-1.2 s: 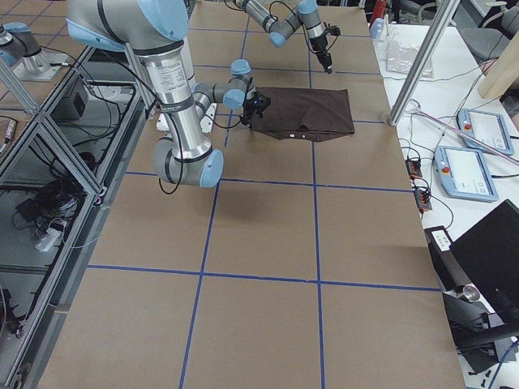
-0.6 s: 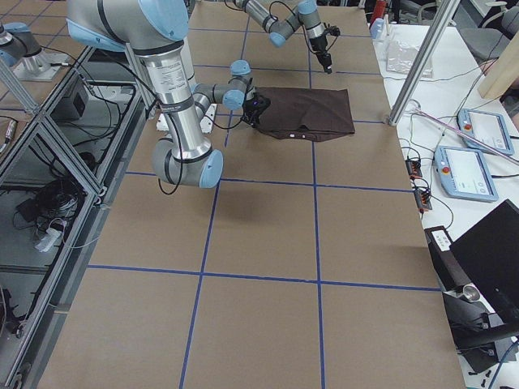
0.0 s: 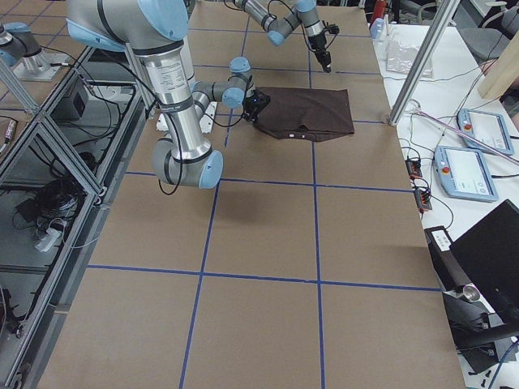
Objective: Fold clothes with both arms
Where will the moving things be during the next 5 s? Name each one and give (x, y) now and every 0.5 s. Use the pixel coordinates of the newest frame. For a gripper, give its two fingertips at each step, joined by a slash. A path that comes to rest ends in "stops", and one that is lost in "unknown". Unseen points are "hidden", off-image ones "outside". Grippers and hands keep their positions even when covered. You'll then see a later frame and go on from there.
dark brown shirt: (302, 113) (296, 116) (290, 118) (290, 118) (289, 118) (289, 118) (287, 119) (285, 120) (283, 121) (287, 122) (290, 122)
robot's left gripper: (325, 72)/(329, 73) (292, 72)/(295, 73) (250, 87)/(254, 88) (238, 90)/(243, 93) (237, 91)/(240, 93) (239, 91)/(239, 91) (236, 84)/(236, 84) (232, 71)/(232, 71) (270, 74)/(270, 74) (300, 81)/(301, 81) (326, 75)/(331, 78)
robot's right gripper: (256, 122)/(255, 123) (250, 119)/(249, 120) (242, 116)/(241, 117) (241, 116)/(240, 117) (241, 116)/(240, 117) (240, 117)/(239, 118) (239, 113)/(238, 114) (235, 100)/(235, 101) (268, 106)/(268, 107) (298, 116)/(297, 117) (338, 120)/(331, 130)

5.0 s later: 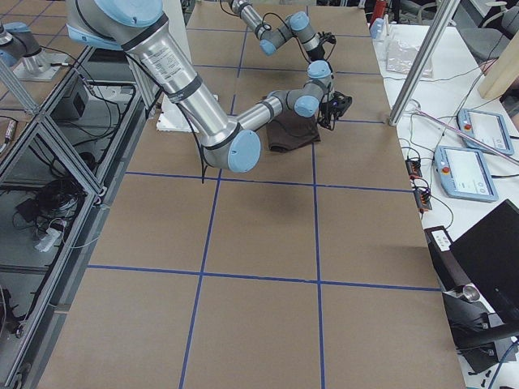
robot's left gripper: (327, 76)/(331, 80) (318, 53)/(321, 58) (328, 10)/(325, 19) outside/(322, 0) outside/(314, 1) outside/(304, 2) outside outside outside/(294, 2) outside/(292, 2) outside/(289, 3)
robot's right gripper: (336, 120)/(330, 129) (346, 138)/(338, 155) (350, 187)/(349, 210) (339, 223)/(340, 249) (327, 227)/(328, 253) (310, 232)/(310, 259) (304, 235)/(303, 261) (300, 234)/(298, 260) (301, 229)/(299, 255) (301, 226)/(299, 252) (303, 226)/(302, 251)

